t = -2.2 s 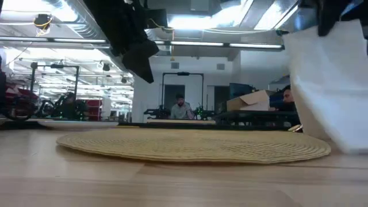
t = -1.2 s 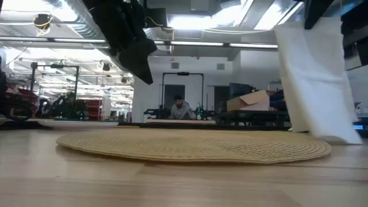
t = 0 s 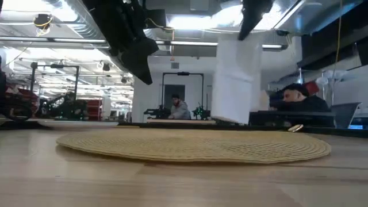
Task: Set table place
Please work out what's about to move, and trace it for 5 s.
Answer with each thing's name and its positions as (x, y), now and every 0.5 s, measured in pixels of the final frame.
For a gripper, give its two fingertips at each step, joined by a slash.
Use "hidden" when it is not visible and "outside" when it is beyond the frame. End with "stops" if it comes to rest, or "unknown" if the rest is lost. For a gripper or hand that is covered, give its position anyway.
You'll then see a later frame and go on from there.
white napkin: (237, 79) (225, 85) (214, 73) (209, 82) (209, 94) (210, 87) (221, 103) (228, 118) (231, 129) stops
left gripper: (149, 85)/(152, 83) (144, 87)/(147, 85) (143, 86)/(147, 85) (143, 86)/(147, 85) (143, 86)/(147, 85) (143, 86)/(147, 85) (143, 86)/(147, 85) (142, 87)/(146, 85) (147, 95)/(151, 93) (161, 110)/(164, 108) (178, 109)/(182, 106)
right gripper: (239, 40)/(242, 39) (226, 46)/(229, 45) (217, 40)/(219, 39) (212, 49)/(214, 48) (213, 63)/(216, 62) (219, 52)/(221, 51) (230, 80)/(229, 78) (230, 101)/(223, 98) (226, 106)/(220, 102) (235, 75)/(229, 72) (276, 59)/(273, 56)

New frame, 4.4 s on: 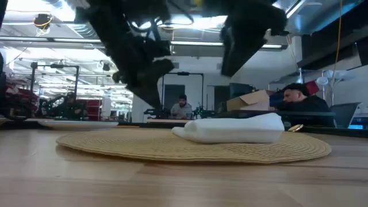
left gripper: (158, 110)/(162, 109) (176, 109)/(180, 107) (190, 101)/(193, 98) (186, 92)/(189, 88) (181, 82)/(184, 78) (185, 83)/(188, 76) (186, 89)/(189, 79) (180, 101)/(187, 93) (180, 113)/(189, 106) (183, 123)/(193, 115) (180, 129)/(190, 123)
right gripper: (229, 77)/(223, 74) (270, 61)/(266, 58) (270, 61)/(268, 55) (265, 60)/(264, 55) (256, 59)/(255, 55) stops

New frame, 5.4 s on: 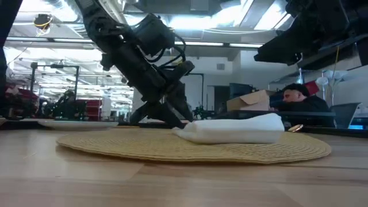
white napkin: (231, 129) (231, 129) (231, 129) (231, 129) (231, 129) (231, 129) (231, 129) (235, 130) stops
round woven placemat: (194, 144) (194, 144) (194, 144) (194, 144) (194, 144) (194, 144) (194, 144) (198, 145) (204, 145) stops
left gripper: (183, 128)/(193, 121) (184, 128)/(194, 120) (188, 124)/(198, 117) (188, 119)/(199, 115) (180, 123)/(190, 119) (181, 124)/(191, 119) (184, 125)/(193, 119) (184, 129)/(194, 124) (190, 129)/(199, 123) stops

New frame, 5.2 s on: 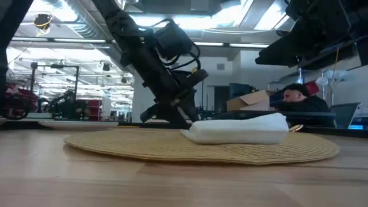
left gripper: (189, 128)/(198, 123) (190, 128)/(196, 124) (191, 128)/(195, 125) (191, 124)/(195, 122) (191, 117)/(195, 116) (191, 122)/(196, 119) (190, 126)/(196, 122) (190, 128)/(197, 123) (190, 129)/(198, 124) (191, 129)/(199, 124) (204, 122)/(210, 118)

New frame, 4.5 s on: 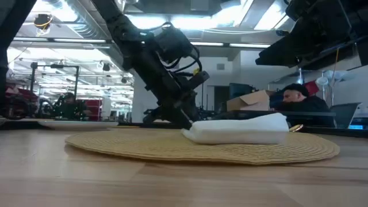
round woven placemat: (203, 145) (206, 145) (206, 145) (206, 145) (207, 145) (210, 144) stops
left gripper: (191, 129)/(199, 124) (204, 122)/(210, 118) (198, 126)/(205, 123) (195, 127)/(204, 123) (195, 127)/(203, 123) (199, 128)/(204, 125) (202, 126)/(205, 124) (202, 124)/(205, 122) (200, 114)/(202, 112) (193, 114)/(196, 112) (194, 114)/(197, 112)
right gripper: (256, 64)/(255, 60) (256, 64)/(255, 60) (257, 65)/(256, 62) (257, 65)/(256, 62) (257, 65)/(256, 62) (257, 65)/(256, 62) (258, 67)/(257, 63) (258, 68)/(257, 64) (258, 71)/(256, 67) (255, 76)/(254, 72) (255, 76)/(254, 72)

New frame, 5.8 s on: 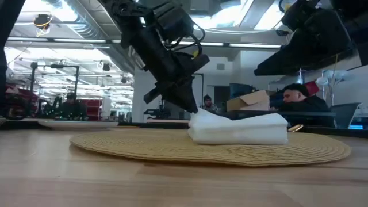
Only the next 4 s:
left gripper: (195, 114)/(198, 112) (193, 114)/(196, 112) (194, 113)/(197, 111) (198, 110)/(201, 108) (191, 118)/(194, 115) (184, 120)/(195, 118) (190, 119)/(196, 116) (201, 110)/(204, 107) (206, 100)/(210, 96)
right gripper: (255, 75)/(254, 71) (255, 75)/(254, 71) (255, 75)/(254, 71) (255, 75)/(254, 71) (255, 75)/(254, 71) (255, 75)/(254, 71) (259, 75)/(257, 71) (262, 95)/(260, 92) (261, 99)/(259, 96)

